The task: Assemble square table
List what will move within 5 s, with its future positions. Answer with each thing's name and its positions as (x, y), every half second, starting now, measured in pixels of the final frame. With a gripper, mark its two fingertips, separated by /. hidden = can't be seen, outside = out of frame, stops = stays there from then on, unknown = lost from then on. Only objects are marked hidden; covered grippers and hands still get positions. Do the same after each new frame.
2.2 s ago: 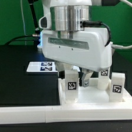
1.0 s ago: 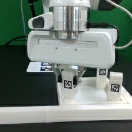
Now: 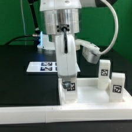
gripper: (66, 82)/(67, 86) (66, 78)/(80, 85) (61, 80)/(87, 84) (63, 81)/(85, 83) (68, 81)/(78, 83) (73, 81)/(75, 85) (73, 80)/(81, 87) (67, 80)/(87, 86) (61, 81)/(89, 82) (66, 82)/(78, 83) (67, 81)/(74, 84)

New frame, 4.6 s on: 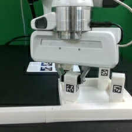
white table leg with tags: (72, 87) (71, 87) (72, 88) (72, 88) (72, 88) (69, 87) (68, 87) (72, 88) stops
gripper: (66, 81)/(78, 83) (68, 81)/(73, 84) (69, 80)/(71, 85) (64, 81)/(79, 87) (58, 82)/(84, 85) (55, 83)/(76, 84) (60, 83)/(71, 85) (67, 82)/(70, 87) (71, 82)/(69, 88) (66, 81)/(80, 90) (59, 83)/(84, 88)

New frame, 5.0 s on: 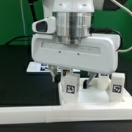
gripper: (59, 83)/(84, 88) (67, 84)/(77, 87) (68, 83)/(71, 87) (74, 84)/(71, 88) (71, 82)/(76, 91) (66, 83)/(80, 91) (61, 84)/(85, 89) (68, 85)/(77, 88) (67, 84)/(70, 89) (73, 83)/(70, 89) (73, 82)/(67, 90)

